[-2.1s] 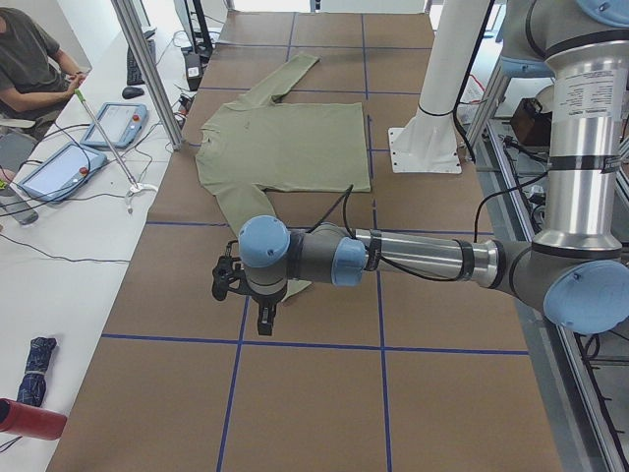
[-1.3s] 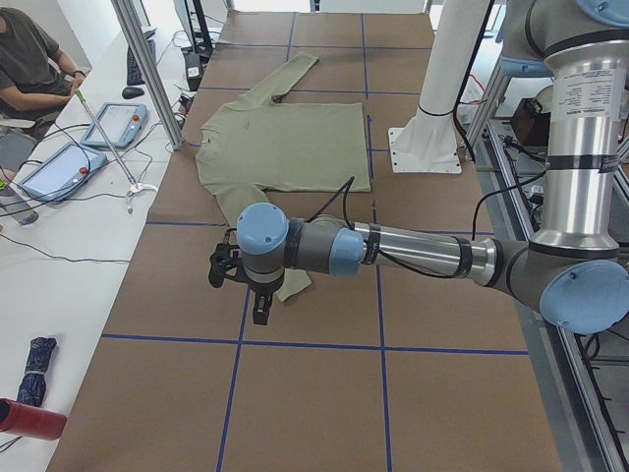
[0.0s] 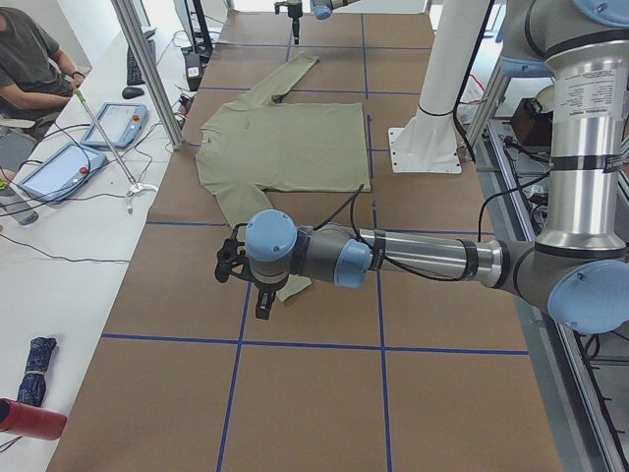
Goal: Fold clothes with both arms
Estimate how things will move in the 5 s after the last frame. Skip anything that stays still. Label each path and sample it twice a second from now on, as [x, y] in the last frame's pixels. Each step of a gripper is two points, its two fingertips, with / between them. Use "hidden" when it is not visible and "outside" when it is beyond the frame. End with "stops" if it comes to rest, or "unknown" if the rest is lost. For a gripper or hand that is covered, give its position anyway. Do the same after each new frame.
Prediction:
robot's left gripper: [266, 309]/[275, 274] [265, 308]/[275, 273] [265, 307]/[275, 272] [265, 306]/[275, 271] [265, 306]/[275, 271] [264, 299]/[274, 264] [264, 293]/[275, 258] [265, 291]/[276, 257] [265, 292]/[276, 257] [268, 287]/[278, 252] [267, 285]/[276, 252]
robot's right gripper: [297, 44]/[298, 39] [298, 51]/[300, 45] [300, 55]/[303, 49] [302, 56]/[304, 51] [301, 54]/[301, 53] [294, 52]/[294, 52] [280, 76]/[280, 76] [262, 116]/[262, 116] [266, 158]/[266, 158] [258, 167]/[262, 164] [255, 158]/[266, 153]

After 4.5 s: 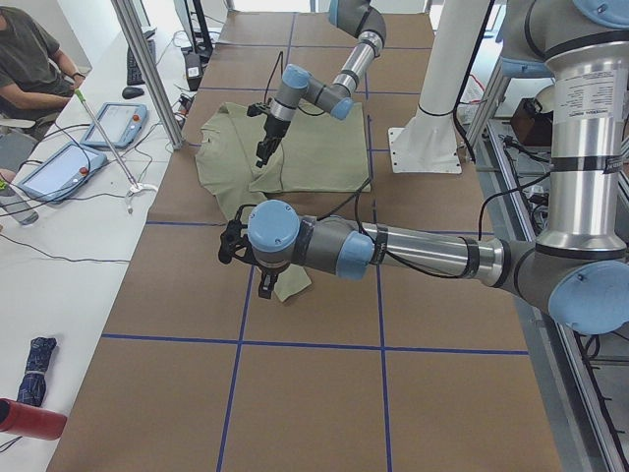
olive green long-sleeve shirt: [275, 163] [275, 163] [275, 163] [275, 163] [275, 163] [275, 163] [275, 163] [276, 160] [277, 157] [279, 152] [281, 148]
robot's left gripper: [268, 288]/[278, 253] [268, 284]/[277, 251] [259, 306]/[266, 276] [271, 310]/[277, 285] [278, 305]/[283, 285] [281, 302]/[285, 286] [284, 295]/[285, 291] [281, 260]/[281, 260] [268, 164]/[268, 164] [256, 86]/[256, 86] [271, 82]/[271, 82]
robot's right gripper: [259, 166]/[262, 164] [255, 159]/[265, 154] [265, 130]/[275, 126] [273, 110]/[283, 108] [275, 107]/[284, 106] [275, 107]/[284, 105] [275, 106]/[285, 105] [279, 97]/[288, 97] [278, 65]/[286, 65] [281, 39]/[287, 38] [282, 37]/[288, 35]

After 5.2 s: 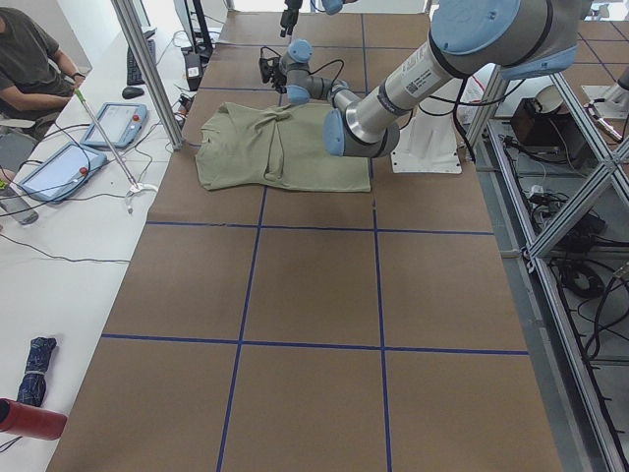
robot's left gripper: [274, 86]/[274, 83] [280, 94]/[277, 73] [277, 124]/[275, 102] [280, 143]/[280, 120] [281, 142]/[282, 119] [280, 142]/[281, 119] [279, 143]/[280, 120] [280, 150]/[281, 127] [280, 151]/[281, 128] [281, 149]/[282, 126] [312, 164]/[309, 141]
robot's right gripper: [282, 37]/[288, 35] [282, 40]/[289, 38] [299, 68]/[307, 66] [328, 89]/[336, 86] [345, 100]/[352, 97] [353, 103]/[360, 98] [356, 103]/[362, 99] [357, 105]/[363, 101] [358, 106]/[362, 102] [360, 105]/[360, 105] [361, 103]/[361, 102]

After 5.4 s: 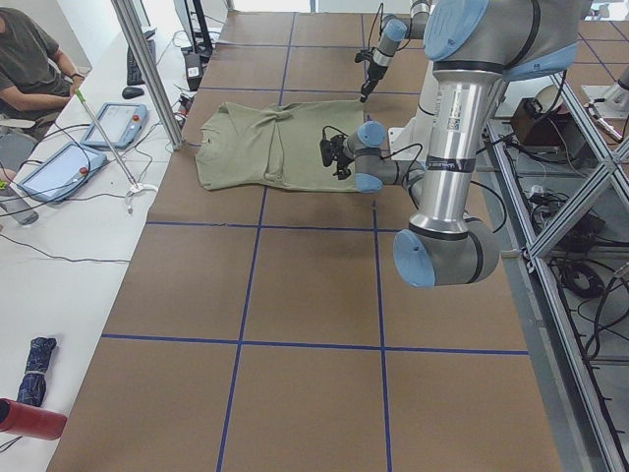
olive green long-sleeve shirt: [283, 147] [283, 146] [283, 146] [283, 145] [284, 143] [284, 144] [281, 146] [279, 148] [273, 148] [268, 149] [266, 149]
robot's left gripper: [345, 176]/[340, 155] [366, 185]/[359, 166] [370, 191]/[364, 176] [371, 190]/[367, 181] [372, 178]/[371, 177] [391, 162]/[391, 162] [383, 145]/[383, 145] [323, 146]/[322, 146] [272, 161]/[272, 161] [244, 180]/[244, 180] [238, 180]/[238, 179]
robot's right gripper: [362, 101]/[362, 101] [362, 101]/[362, 101] [361, 100]/[362, 100] [361, 99]/[362, 99] [361, 99]/[361, 99] [372, 92]/[372, 92] [362, 82]/[362, 82] [316, 87]/[316, 87] [273, 88]/[273, 87] [247, 95]/[248, 94] [245, 98]/[245, 98]

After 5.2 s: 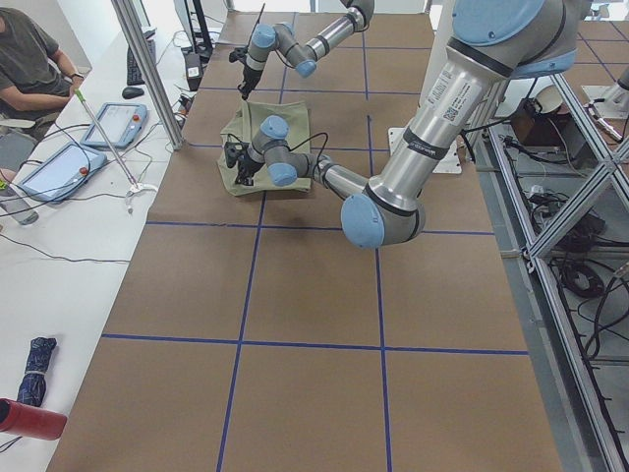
olive green long-sleeve shirt: [265, 149] [265, 150] [265, 150] [265, 150] [267, 150] [282, 144] [296, 138] [310, 134] [322, 132] [334, 130] [334, 130]
robot's left gripper: [238, 182]/[238, 181] [238, 187]/[237, 179] [240, 182]/[239, 174] [240, 181]/[239, 174] [239, 181]/[238, 174] [240, 181]/[239, 174] [261, 164]/[260, 155] [296, 158]/[294, 145] [325, 173]/[321, 162] [331, 178]/[326, 168] [320, 173]/[320, 172]
robot's right gripper: [244, 99]/[245, 98] [240, 99]/[247, 95] [275, 101]/[283, 97] [292, 102]/[301, 98] [297, 105]/[305, 102] [302, 101]/[302, 101] [344, 92]/[345, 91] [389, 88]/[389, 88] [387, 89]/[390, 86] [371, 85]/[383, 78] [369, 86]/[381, 78]

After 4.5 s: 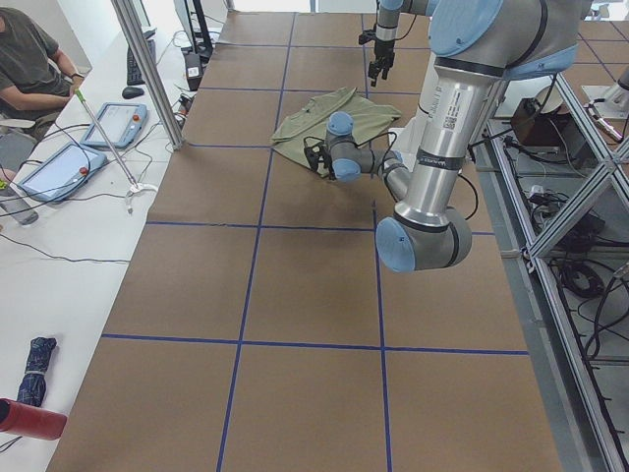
olive green long-sleeve shirt: [334, 130] [334, 130] [322, 137] [309, 143] [299, 147] [289, 150] [283, 152] stops
robot's left gripper: [331, 178]/[326, 167] [321, 173]/[321, 172] [283, 172]/[283, 172] [238, 164]/[238, 164] [216, 162]/[216, 161] [231, 163]/[231, 152] [243, 168]/[242, 153] [244, 173]/[243, 158] stops
robot's right gripper: [372, 85]/[383, 78] [369, 86]/[381, 78] [367, 86]/[379, 79] [354, 86]/[367, 81] [346, 88]/[360, 84] [336, 103]/[348, 97] [336, 119]/[340, 108] [338, 123]/[337, 120] [338, 131]/[336, 127] [340, 136]/[337, 130] [340, 135]/[339, 134]

